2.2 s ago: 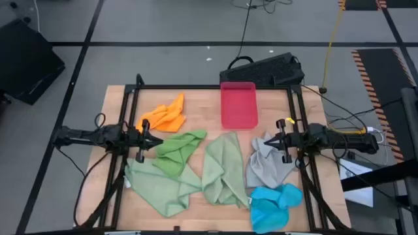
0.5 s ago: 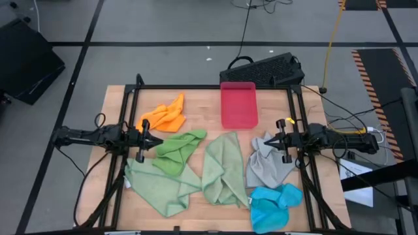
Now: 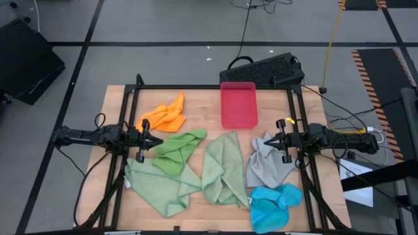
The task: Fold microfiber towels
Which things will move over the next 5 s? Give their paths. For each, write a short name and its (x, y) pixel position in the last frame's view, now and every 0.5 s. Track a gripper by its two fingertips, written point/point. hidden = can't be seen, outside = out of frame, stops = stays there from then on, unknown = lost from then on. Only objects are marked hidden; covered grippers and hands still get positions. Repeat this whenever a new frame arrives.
robot's left gripper: (164, 142)/(164, 144) (164, 142)/(164, 144) (164, 142)/(164, 144) (164, 142)/(164, 144) (164, 142)/(164, 144) (164, 142)/(164, 144) (164, 142)/(164, 143) (164, 142)/(164, 144) (159, 143)/(158, 144) (148, 133)/(148, 135) (156, 136)/(155, 138)

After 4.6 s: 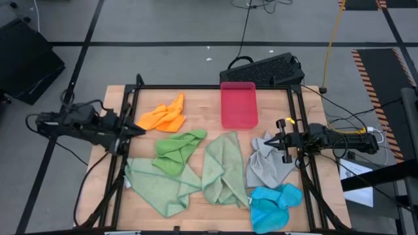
robot's left gripper: (149, 132)/(148, 134) (159, 141)/(159, 143) (175, 158)/(175, 160) (178, 160)/(178, 162) (178, 159)/(178, 160) (182, 162)/(181, 164) (197, 167)/(197, 171) (213, 175)/(211, 186) (214, 177)/(213, 186) (212, 175)/(212, 186) (206, 174)/(206, 175)
robot's right gripper: (262, 145)/(262, 145) (262, 145)/(262, 145) (263, 143)/(263, 143) (266, 136)/(266, 136) (259, 132)/(259, 132) (241, 148)/(241, 148) (232, 163)/(232, 163) stops

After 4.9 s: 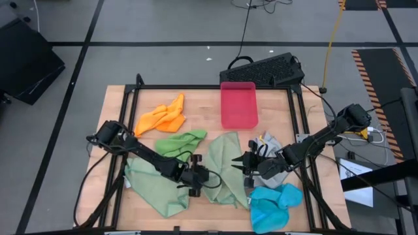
pale green microfiber towel: (224, 172) (223, 174) (222, 175) (222, 176) (223, 176) (224, 176) (226, 175) (228, 175) (229, 174) (227, 163) (222, 157)
robot's left gripper: (207, 173)/(206, 177) (203, 175)/(203, 175) (200, 178)/(200, 178) (201, 177)/(201, 178) (203, 176)/(203, 182) (203, 178)/(202, 186) (200, 177)/(199, 185) (206, 180)/(205, 189) (219, 179)/(219, 187) (211, 142)/(215, 152) (206, 159)/(207, 170)
robot's right gripper: (232, 165)/(232, 161) (220, 173)/(220, 166) (211, 184)/(209, 172) (208, 175)/(208, 174) (208, 173)/(208, 173) (217, 168)/(217, 167) (231, 164)/(231, 164) (234, 162)/(234, 162) (236, 157)/(236, 157) (234, 152)/(234, 152) (231, 151)/(231, 151)

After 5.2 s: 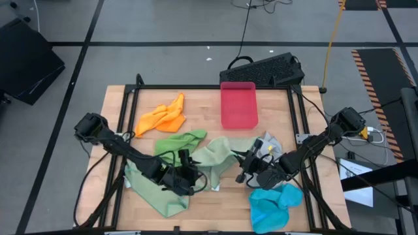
pale green microfiber towel: (220, 157) (217, 157) (217, 157) (217, 157) (217, 157) (217, 157) (217, 157) (217, 157) (217, 157) (217, 157) (218, 166)
robot's left gripper: (201, 163)/(203, 174) (195, 173)/(197, 185) (190, 182)/(191, 192) (184, 164)/(186, 174) (175, 163)/(179, 173) (181, 158)/(185, 167) (179, 156)/(180, 163) (181, 161)/(182, 166) (181, 160)/(183, 169) (183, 161)/(184, 166) (187, 171)/(187, 171)
robot's right gripper: (231, 151)/(231, 151) (231, 148)/(231, 148) (231, 146)/(231, 146) (229, 149)/(229, 149) (229, 149)/(229, 149) (229, 150)/(229, 150) (228, 151)/(228, 150) (228, 151)/(228, 151) (228, 151)/(228, 151) (228, 151)/(228, 151) (230, 160)/(230, 160)

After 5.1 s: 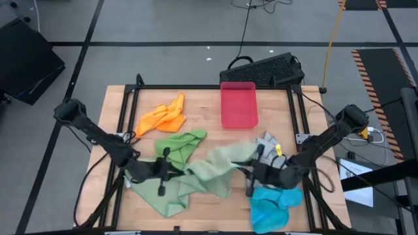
pale green microfiber towel: (218, 168) (210, 191) (205, 168) stops
robot's left gripper: (186, 175)/(186, 175) (169, 171)/(169, 172) (181, 144)/(181, 145) (184, 145)/(184, 145) (182, 145)/(182, 146) (176, 137)/(179, 143) (169, 135)/(175, 144) (166, 143)/(171, 153) (166, 141)/(171, 151) (174, 144)/(177, 154) (175, 147)/(177, 156)
robot's right gripper: (232, 163)/(232, 163) (239, 168)/(239, 168) (237, 142)/(237, 142) (242, 149)/(242, 149) (242, 146)/(243, 146) (241, 145)/(241, 145) stops

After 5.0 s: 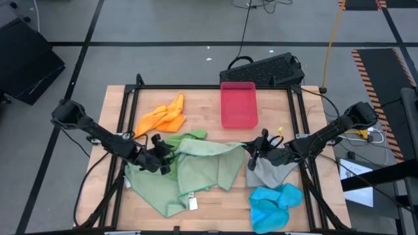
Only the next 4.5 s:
robot's left gripper: (175, 147)/(177, 156) (178, 149)/(180, 154) (182, 151)/(182, 151) (177, 151)/(177, 151) (170, 151)/(170, 151) (174, 137)/(174, 137) (169, 163)/(169, 163) (162, 139)/(162, 139) (167, 129)/(167, 129) (169, 152)/(169, 152)
robot's right gripper: (240, 144)/(240, 144) (240, 143)/(240, 143) (240, 143)/(240, 143) (239, 146)/(239, 146) (239, 144)/(240, 144) (241, 128)/(241, 128) (241, 150)/(241, 150) (242, 140)/(242, 140) (238, 133)/(238, 133) (241, 148)/(241, 148)

